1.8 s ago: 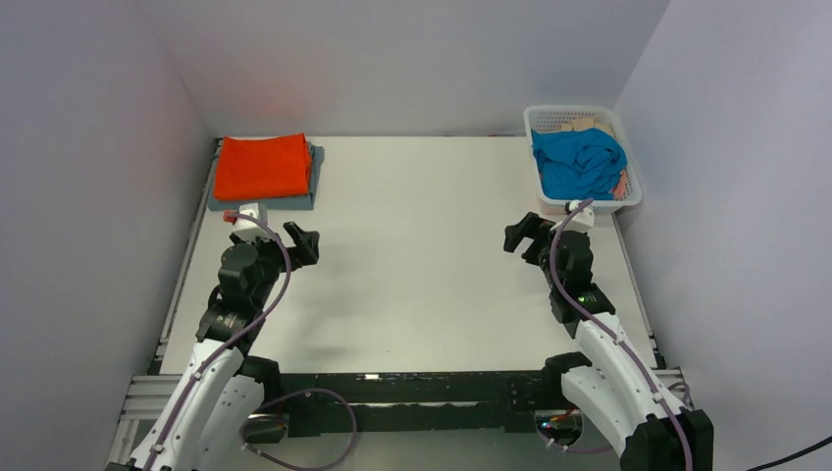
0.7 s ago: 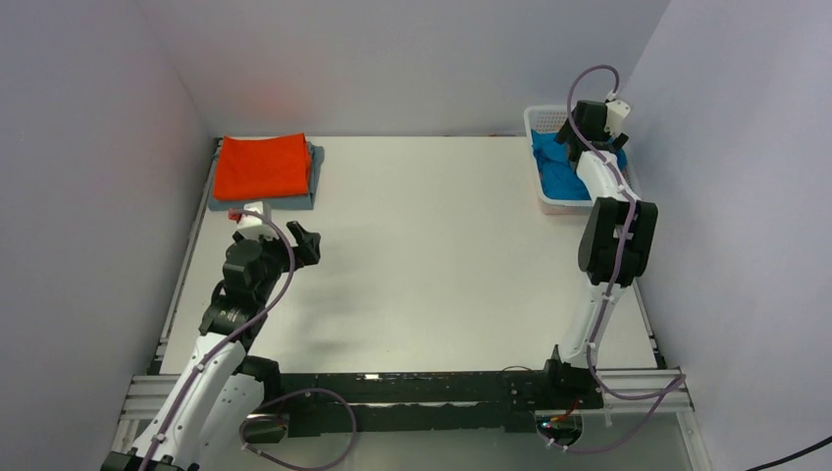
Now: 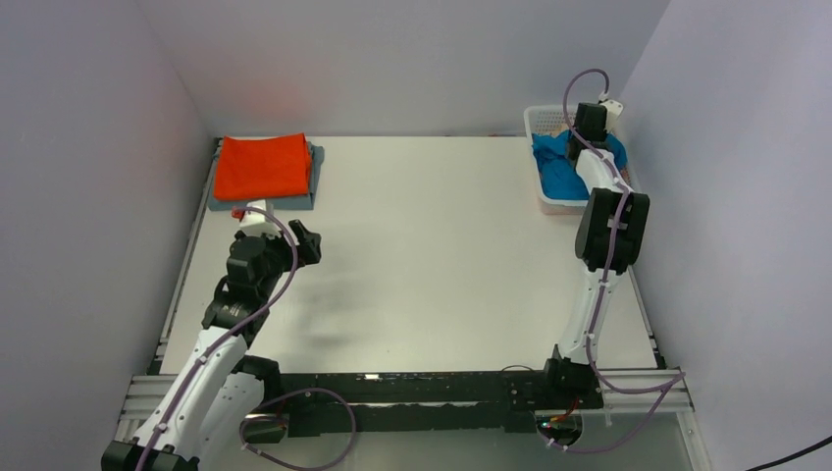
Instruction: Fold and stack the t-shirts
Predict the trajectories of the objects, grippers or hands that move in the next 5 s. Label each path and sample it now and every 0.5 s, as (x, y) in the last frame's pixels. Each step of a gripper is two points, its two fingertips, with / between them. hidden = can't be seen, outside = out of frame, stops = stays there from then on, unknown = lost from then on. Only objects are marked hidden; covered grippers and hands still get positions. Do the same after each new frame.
blue t-shirt: (578, 164) (572, 124) (443, 149) (399, 245) (404, 243) (404, 243) (406, 244) (409, 241) (412, 223) (403, 200) (390, 222)
robot's left gripper: (283, 240)/(318, 235) (280, 238)/(315, 233) (277, 244)/(312, 235) (282, 257)/(315, 244) (335, 279)/(364, 273) (323, 232)/(354, 220) (326, 220)/(355, 209) (364, 218)/(364, 218) (341, 182)/(341, 182) (279, 147)/(279, 147) (170, 155)/(170, 155)
robot's right gripper: (583, 149)/(584, 150) (583, 61)/(584, 61) (458, 65)/(459, 65) (464, 222)/(492, 226) (466, 231)/(499, 237) (463, 228)/(497, 233) (467, 204)/(498, 215) (466, 214)/(470, 216) (471, 182)/(472, 183) (497, 136)/(499, 136) (547, 131)/(548, 129)

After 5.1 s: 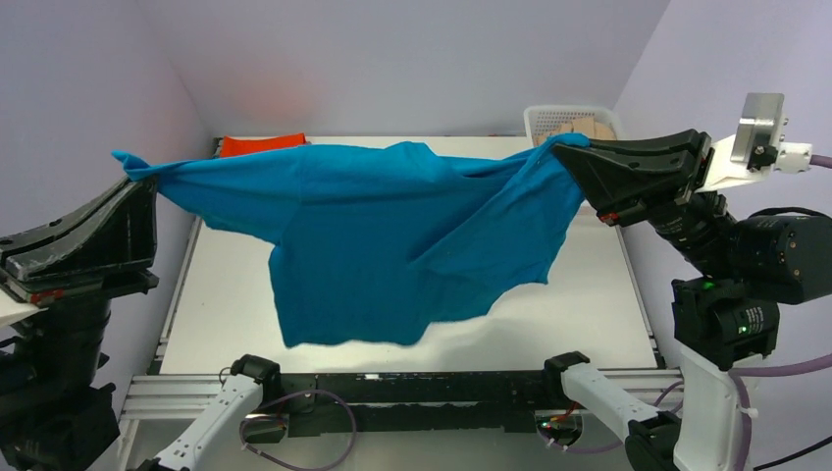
blue t-shirt: (386, 234) (404, 267) (413, 286) (415, 289) (417, 285) (411, 265) (396, 245) stops
robot's left gripper: (151, 162)/(151, 162) (273, 97)/(273, 97) (310, 181)/(341, 174) (341, 196)/(373, 190) (368, 298)/(396, 293) (363, 223)/(392, 211) (372, 189)/(400, 183) (335, 189)/(369, 187) (320, 254)/(352, 246) stops
robot's right gripper: (555, 134)/(556, 133) (485, 107)/(486, 107) (446, 178)/(473, 181) (445, 165)/(478, 165) (419, 203)/(447, 202) (474, 215)/(503, 227) (452, 261)/(483, 272) (429, 230)/(457, 228) (413, 234)/(435, 230) (412, 249)/(430, 243) (424, 252)/(439, 246)

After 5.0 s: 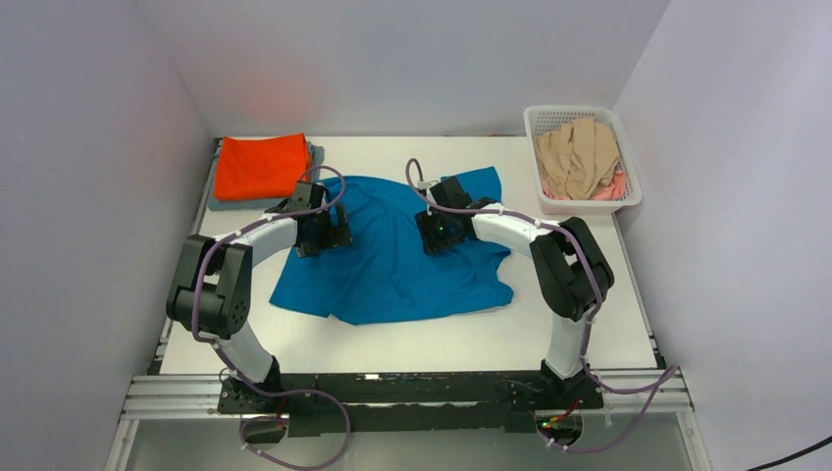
blue t-shirt: (391, 250) (391, 250) (391, 250) (391, 250) (391, 250) (394, 257) (399, 265) (403, 272) (407, 265) (424, 238) (426, 237)
robot's left gripper: (319, 252)/(350, 244) (319, 252)/(350, 243) (318, 252)/(350, 243) (318, 252)/(350, 243) (315, 251)/(346, 241) (314, 251)/(346, 241) (313, 252)/(344, 242) (320, 232)/(351, 222) (324, 229)/(355, 219) (328, 218)/(357, 208) (324, 217)/(354, 206)
robot's right gripper: (424, 252)/(439, 246) (418, 247)/(430, 241) (424, 249)/(429, 246) (429, 252)/(429, 252) (431, 290)/(431, 290) (457, 370)/(458, 370) (437, 354)/(471, 342) (444, 240)/(477, 250) (458, 212)/(489, 222) (467, 180)/(496, 190) (478, 188)/(509, 193)

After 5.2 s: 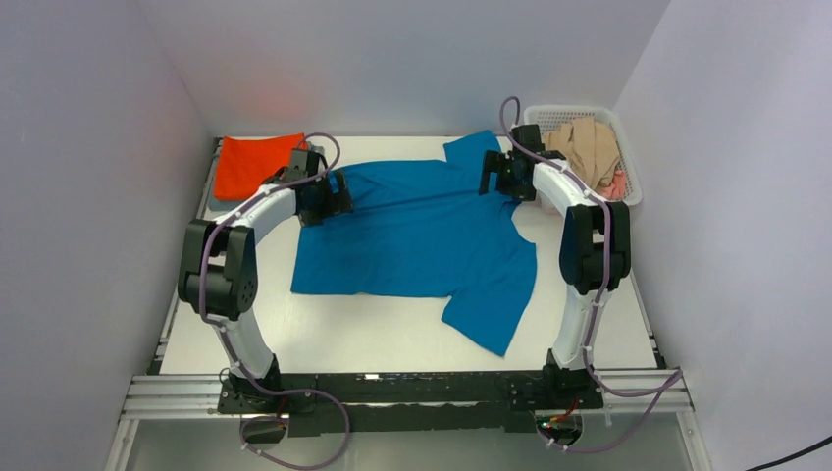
robot's left gripper: (325, 222)/(355, 211) (326, 243)/(356, 233) (324, 242)/(354, 231) (321, 241)/(351, 230) (320, 241)/(350, 230) (325, 249)/(356, 240) (326, 254)/(356, 244) (324, 254)/(354, 244) (323, 254)/(353, 244) (308, 259)/(340, 247) (308, 260)/(339, 248)
robot's right gripper: (480, 193)/(512, 200) (480, 202)/(511, 208) (483, 203)/(515, 207) (489, 199)/(521, 199) (491, 198)/(523, 195) (489, 212)/(522, 216) (487, 220)/(519, 224) (491, 220)/(524, 224) (493, 221)/(526, 227) (500, 207)/(534, 215) (480, 222)/(512, 228)

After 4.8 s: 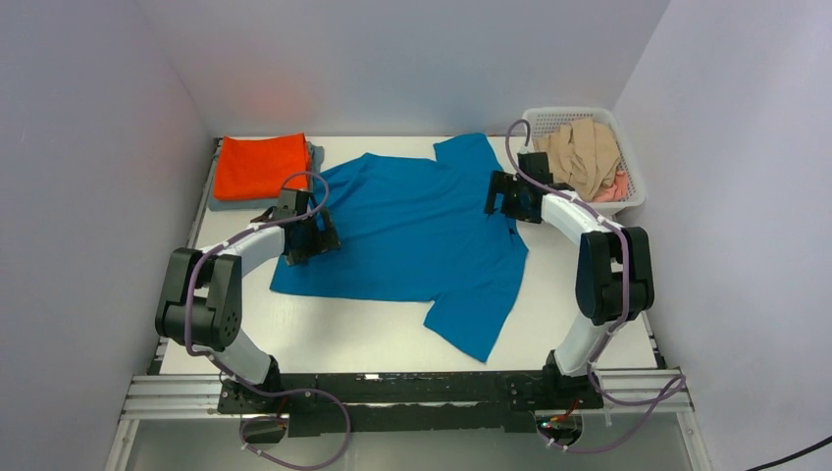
blue t-shirt: (415, 238) (415, 238) (415, 238) (415, 238) (415, 238) (415, 238) (414, 240) (413, 240) (412, 240) (413, 254) (412, 256)
robot's left gripper: (307, 260)/(339, 248) (308, 260)/(339, 248) (308, 260)/(339, 248) (302, 252)/(334, 239) (262, 309)/(287, 285) (276, 282)/(281, 277) (279, 288)/(279, 288) (280, 293)/(280, 293) (281, 293)/(281, 293) (286, 314)/(286, 314) (289, 312)/(289, 312)
robot's right gripper: (486, 211)/(518, 218) (482, 219)/(514, 226) (494, 223)/(527, 230) (484, 207)/(519, 213) (468, 242)/(505, 242) (469, 244)/(506, 244) (448, 279)/(483, 269) (468, 358)/(491, 349) (480, 354)/(483, 353) (507, 368)/(508, 368) (506, 351)/(507, 351)

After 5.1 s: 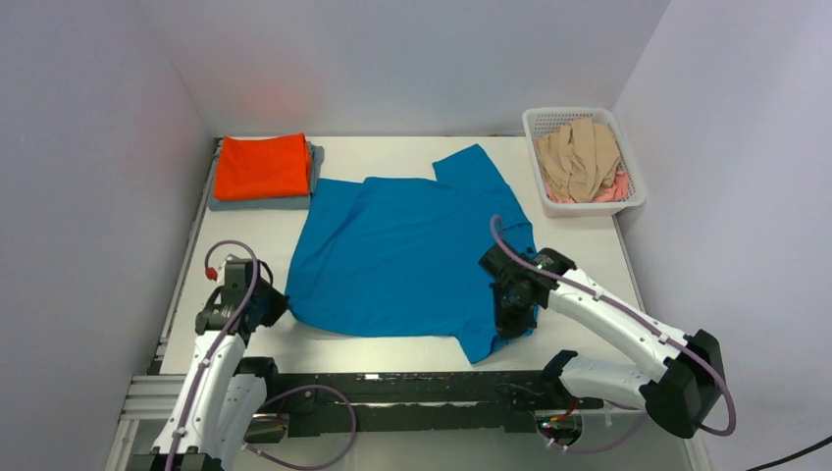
blue t-shirt: (412, 256) (414, 243) (417, 231) (417, 228) (417, 228) (417, 232) (417, 244) (416, 267) (416, 278) stops
robot's left gripper: (289, 304)/(289, 304) (290, 266)/(290, 266) (293, 245)/(293, 245) (294, 242)/(298, 237) (283, 236)/(308, 212) (327, 254)/(354, 237) (323, 285)/(351, 269) (309, 313)/(339, 294) (288, 228)/(318, 212) (297, 227)/(317, 218) (310, 229)/(314, 228)
robot's right gripper: (502, 337)/(503, 337) (501, 270)/(502, 270) (503, 241)/(504, 241) (500, 224)/(501, 224) (485, 217)/(518, 228) (466, 240)/(498, 249) (477, 279)/(510, 291) (489, 300)/(523, 314) (480, 241)/(512, 252) stops

